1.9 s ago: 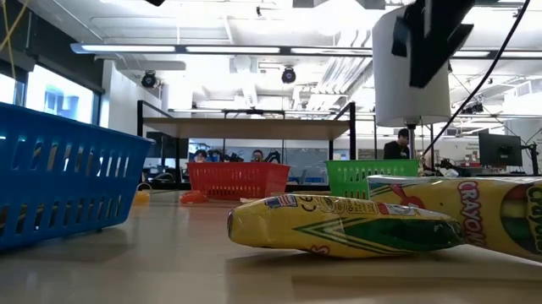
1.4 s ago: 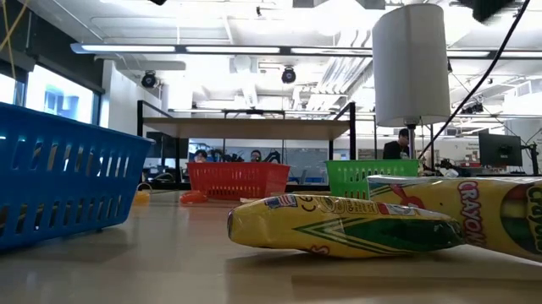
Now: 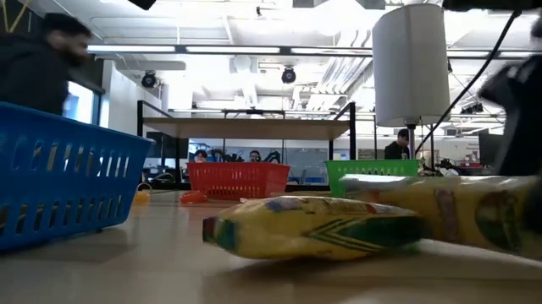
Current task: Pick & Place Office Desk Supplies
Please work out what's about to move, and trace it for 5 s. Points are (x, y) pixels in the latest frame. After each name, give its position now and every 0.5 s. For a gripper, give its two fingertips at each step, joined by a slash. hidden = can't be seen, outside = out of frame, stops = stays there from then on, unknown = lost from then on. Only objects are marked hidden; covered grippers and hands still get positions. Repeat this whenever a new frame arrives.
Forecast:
yellow and green crayon box: (314, 228) (301, 228) (298, 228) stops
yellow crayon box with silver tape: (456, 215) (397, 212) (350, 210) (305, 208) (261, 206) (250, 209) (246, 211) (246, 211) (243, 212) (246, 172) (250, 122)
robot's left gripper: (148, 4)/outside (146, 4)/outside (144, 4)/outside (138, 16)/outside (136, 24)/(92, 7) (136, 24)/(92, 8) (135, 25)/(92, 9) (114, 17)/outside (113, 18)/outside (109, 16)/outside (128, 24)/(85, 13)
robot's right gripper: (537, 237)/(497, 222) (454, 256)/(438, 237) (349, 205)/(351, 194) (310, 197)/(320, 192) (276, 209)/(298, 199) (263, 210)/(271, 192) (243, 193)/(244, 174) (261, 208)/(247, 189) (263, 215)/(245, 197) (266, 223)/(245, 206) (264, 209)/(259, 204)

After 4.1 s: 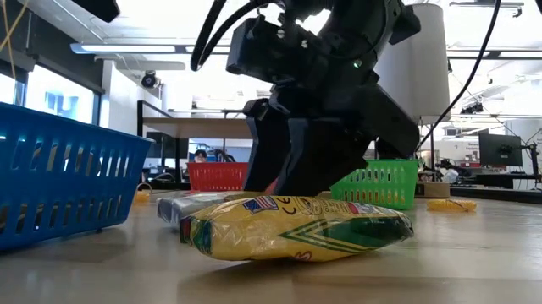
yellow crayon box with silver tape: (242, 212) (246, 162) (251, 112) (255, 62) (253, 109) (252, 146) hidden hidden hidden hidden hidden
robot's left gripper: (110, 16)/outside (109, 16)/outside (137, 29)/(99, 30) (178, 29)/(164, 47) (174, 52)/(158, 67) (143, 35)/(120, 47) (141, 37)/(118, 47) (139, 39)/(116, 49) (137, 42)/(112, 53) (153, 54)/(132, 66) (159, 62)/(138, 73)
robot's right gripper: (268, 221)/(247, 202) (265, 222)/(247, 207) (268, 188)/(264, 183) (274, 74)/(274, 72) (266, 125)/(268, 124) (262, 150)/(265, 148) (252, 146)/(260, 142) (275, 59)/(274, 72) (454, 114)/(445, 125) (456, 193)/(458, 185) (463, 211)/(453, 202)

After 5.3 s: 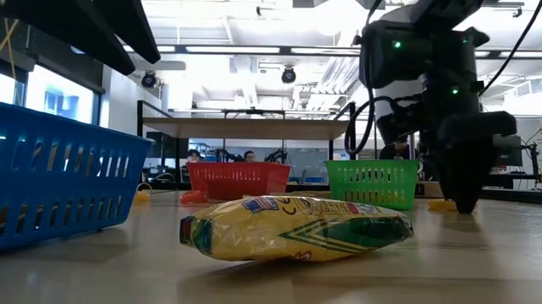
yellow coil keychain: (451, 205) (453, 205) (456, 204) (429, 157) (401, 109) (374, 127) (373, 155) (378, 195) stops
robot's left gripper: (157, 64)/(135, 74) (157, 64)/(135, 74) (155, 65)/(132, 75) (155, 65)/(132, 75) (156, 64)/(134, 73) (135, 71)/(102, 74) (128, 67)/(94, 67) (129, 66)/(94, 67) (130, 65)/(94, 67) (132, 64)/(96, 65) (117, 46)/(67, 32)
robot's right gripper: (467, 222)/(456, 215) (467, 222)/(461, 219) (469, 222)/(465, 220) (488, 171)/(482, 172) (391, 89)/(389, 90) (359, 111)/(359, 112) (367, 148)/(367, 148) (358, 148)/(360, 145) (352, 90)/(354, 94) outside outside

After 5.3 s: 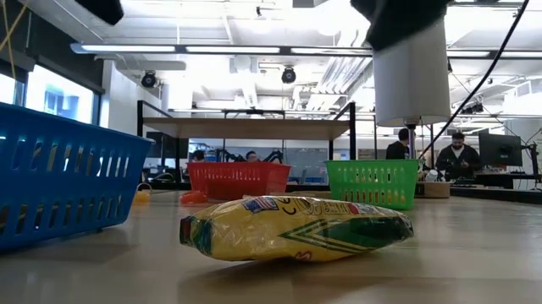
yellow and green crayon box: (296, 229) (296, 229) (296, 229) (285, 230) (290, 230) stops
robot's left gripper: (114, 20)/outside outside outside outside outside outside outside outside outside outside outside
robot's right gripper: (430, 7)/(375, 48) (415, 154)/(352, 154) (359, 144)/(321, 159) (355, 210)/(314, 207) (382, 206)/(325, 208) (364, 193)/(319, 198) (321, 173)/(301, 164) outside/(340, 34) outside outside outside

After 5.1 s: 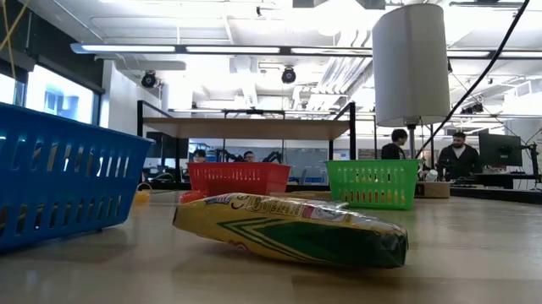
yellow and green crayon box: (292, 231) (292, 231) (292, 231) (292, 231) (289, 226) (296, 224) (302, 172) (250, 50) (243, 77) (246, 132) (246, 144)
robot's right gripper: outside outside outside/(241, 36) (257, 191)/(278, 179) (271, 268)/(295, 235) (290, 263)/(298, 249) (283, 195)/(287, 194) (230, 34)/(234, 40) (240, 83)/(243, 83) (242, 141)/(245, 140) (241, 149)/(245, 148)

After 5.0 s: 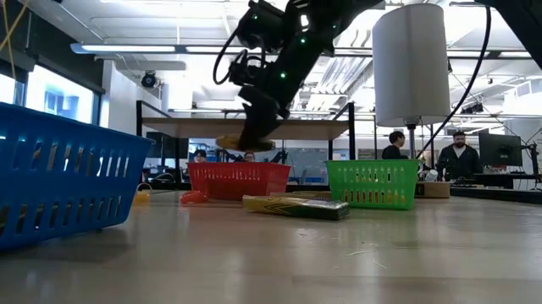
robot's left gripper: outside outside (139, 20)/outside (122, 103)/(128, 103) (94, 163)/(106, 167) (113, 176)/(125, 178) (113, 176)/(126, 178) (110, 182)/(125, 183) (112, 186)/(128, 187) (115, 197)/(124, 198) (138, 174)/(139, 174)
robot's right gripper: (241, 149)/(245, 148) (235, 144)/(242, 141) (268, 60)/(267, 71) (409, 82)/(373, 93) (482, 108)/(426, 113) (484, 106)/(429, 109) (483, 105)/(427, 108) (484, 104)/(428, 108) (483, 103)/(426, 107) stops

